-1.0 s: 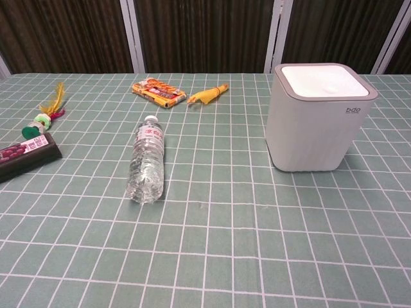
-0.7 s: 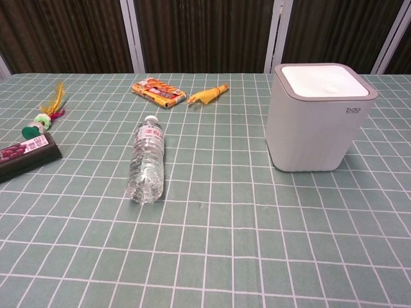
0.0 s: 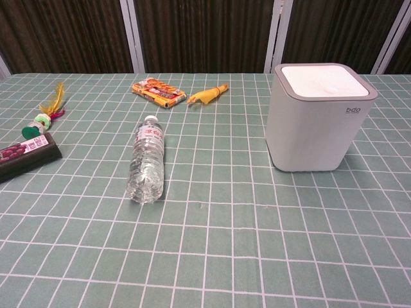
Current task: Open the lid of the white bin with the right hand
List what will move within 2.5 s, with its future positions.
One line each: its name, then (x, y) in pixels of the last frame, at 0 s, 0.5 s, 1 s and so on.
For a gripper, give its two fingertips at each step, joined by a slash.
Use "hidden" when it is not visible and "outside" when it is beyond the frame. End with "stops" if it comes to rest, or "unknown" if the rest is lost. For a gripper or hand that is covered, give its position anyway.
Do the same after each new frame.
white bin with hinged lid: (317, 116) (317, 116) (317, 116) (317, 115) (316, 114) (316, 105)
right gripper: outside (354, 70)/(356, 72) (340, 89)/(342, 92) (338, 90)/(340, 93) (340, 78)/(342, 81) outside

